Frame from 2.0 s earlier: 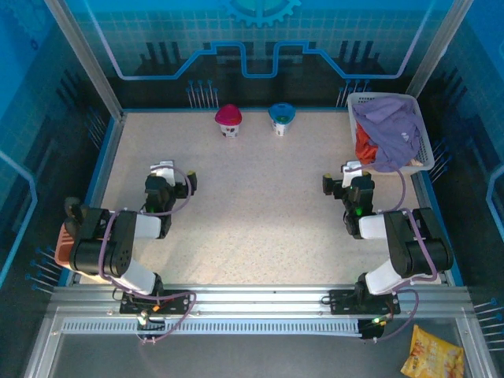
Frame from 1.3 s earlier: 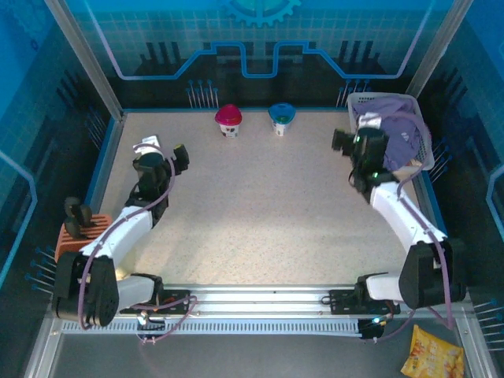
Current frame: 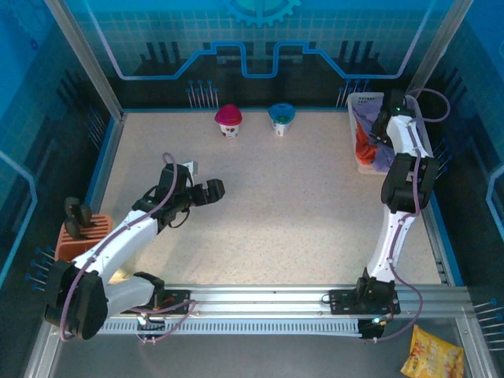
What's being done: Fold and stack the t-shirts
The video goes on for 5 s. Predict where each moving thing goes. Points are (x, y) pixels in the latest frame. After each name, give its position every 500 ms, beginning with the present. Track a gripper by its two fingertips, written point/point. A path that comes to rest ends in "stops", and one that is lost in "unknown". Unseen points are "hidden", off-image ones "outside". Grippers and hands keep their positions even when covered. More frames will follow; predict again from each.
purple t-shirt: (387, 132) (385, 136) (383, 139) (307, 193) (273, 218) (271, 220) (275, 218) (280, 216) (284, 196) (271, 177) (262, 185)
robot's left gripper: (183, 189)/(208, 180) (188, 192)/(213, 183) (190, 191)/(214, 182) (188, 176)/(214, 167) (188, 184)/(213, 175) (213, 203)/(231, 198) (241, 194)/(258, 191) (263, 170)/(264, 170) (217, 127)/(217, 127) (186, 126)/(186, 126) (226, 97)/(226, 97)
robot's right gripper: (384, 135)/(394, 141) (400, 114)/(400, 114) (379, 108)/(379, 108) (303, 145)/(304, 145) (281, 182)/(310, 178) (300, 218)/(320, 220) (315, 211)/(316, 212) (329, 194)/(329, 194) (354, 166)/(354, 166) (361, 140)/(361, 140) (292, 163)/(293, 163)

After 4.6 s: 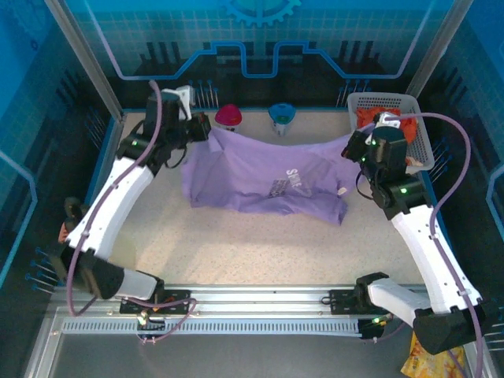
purple t-shirt: (269, 173) (261, 188) (253, 203) (250, 209) (250, 209) (248, 208) (237, 204) (229, 202) (236, 205) (249, 197) (255, 188)
robot's left gripper: (191, 116)/(192, 116) (243, 98)/(244, 97) (182, 118)/(203, 109) (228, 210)/(246, 205) (235, 247)/(253, 243) (239, 232)/(240, 232) (179, 188)/(180, 188) (170, 203)/(170, 203) (158, 183)/(158, 183) (172, 139)/(178, 138) (162, 178)/(184, 172)
robot's right gripper: (362, 132)/(363, 132) (259, 182)/(259, 182) (202, 205)/(223, 188) (296, 178)/(321, 184) (303, 187)/(328, 197) (303, 188)/(327, 197) (287, 183)/(310, 191) (269, 158)/(276, 162) (319, 165)/(320, 165) (337, 156)/(338, 156) (321, 157)/(346, 168)

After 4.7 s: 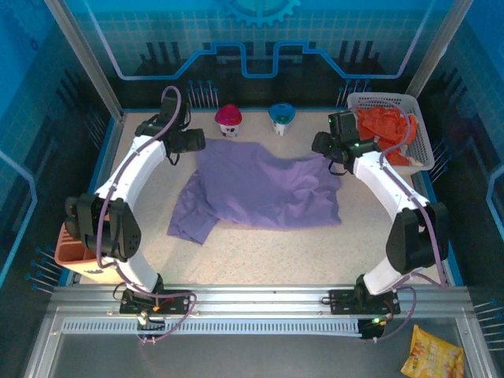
purple t-shirt: (255, 189) (255, 188) (255, 187) (247, 183) (247, 180) (247, 180) (247, 180) (247, 180) (253, 182) (263, 188) (262, 200)
robot's left gripper: (161, 143)/(184, 137) (175, 208)/(196, 202) (191, 229)/(202, 225) (192, 218)/(193, 218) (190, 223)/(198, 222) (190, 225)/(199, 223) (180, 226)/(190, 223) (170, 231)/(184, 225) (173, 229)/(181, 226) (172, 220)/(172, 220) (163, 239)/(164, 238)
robot's right gripper: (323, 140)/(339, 147) (325, 189)/(348, 199) (325, 211)/(337, 219) (328, 178)/(329, 178) (322, 178)/(340, 193) (329, 179)/(338, 186) (329, 179)/(332, 181) (332, 176)/(333, 176) (344, 187)/(345, 188) (350, 219)/(351, 219) (354, 230)/(356, 232)

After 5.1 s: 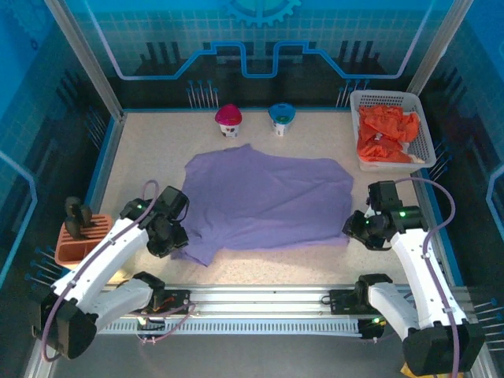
purple t-shirt: (261, 203) (259, 213) (259, 213) (259, 213) (259, 212) (259, 212) (259, 216) (260, 228) stops
robot's left gripper: (157, 243)/(167, 238) (168, 189)/(187, 183) (179, 168)/(195, 163) (178, 170)/(194, 165) (194, 155)/(211, 151) (207, 151)/(210, 151) (198, 152)/(198, 152) (178, 205)/(196, 202) (175, 169)/(185, 165) (199, 167)/(207, 164) (204, 173)/(211, 171)
robot's right gripper: (350, 229)/(359, 235) (336, 190)/(358, 201) (324, 161)/(342, 168) (321, 159)/(331, 162) (323, 160)/(323, 160) (322, 159)/(323, 160) (326, 158)/(327, 158) (328, 215)/(342, 218) (326, 193)/(348, 202) (325, 194)/(346, 203) (326, 200)/(345, 209)

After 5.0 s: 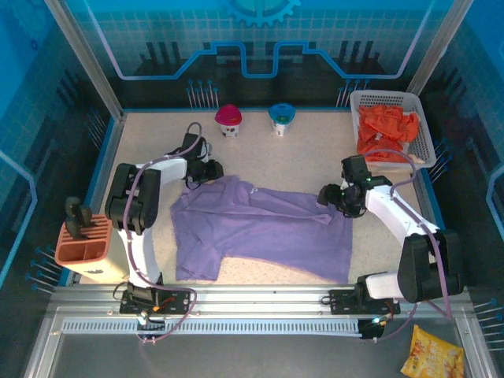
purple t-shirt: (260, 228) (260, 228) (260, 220) (259, 213) (259, 204) (259, 206) (259, 206) (259, 204) (262, 197) (266, 189) (266, 189)
robot's left gripper: (204, 173)/(211, 171) (209, 174)/(209, 174) (200, 162)/(200, 162) (190, 157)/(190, 156) (186, 110)/(186, 110) (174, 108)/(200, 105) (158, 168)/(183, 162) (176, 220)/(198, 212) (190, 206)/(209, 199) (182, 197)/(203, 191) (191, 229)/(202, 225)
robot's right gripper: (326, 199)/(345, 208) (321, 197)/(334, 201) (322, 201)/(327, 201) (331, 188)/(332, 188) (352, 150)/(352, 151) (331, 133)/(353, 145) (316, 184)/(342, 191) (309, 229)/(332, 236) (313, 208)/(334, 216) (321, 197)/(346, 207) (342, 220)/(362, 232)

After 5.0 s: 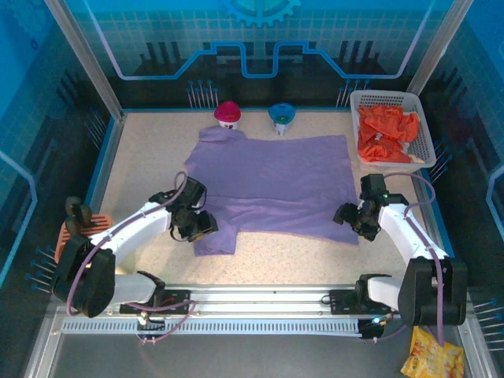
robot's left gripper: (192, 229)/(203, 225) (216, 233)/(225, 228) (214, 240)/(225, 233) (214, 244)/(223, 238) (215, 239)/(218, 237) (229, 232)/(229, 232) (246, 235)/(250, 235) (229, 234)/(252, 229) (189, 266)/(203, 258) (198, 263)/(206, 256) (203, 259)/(205, 257)

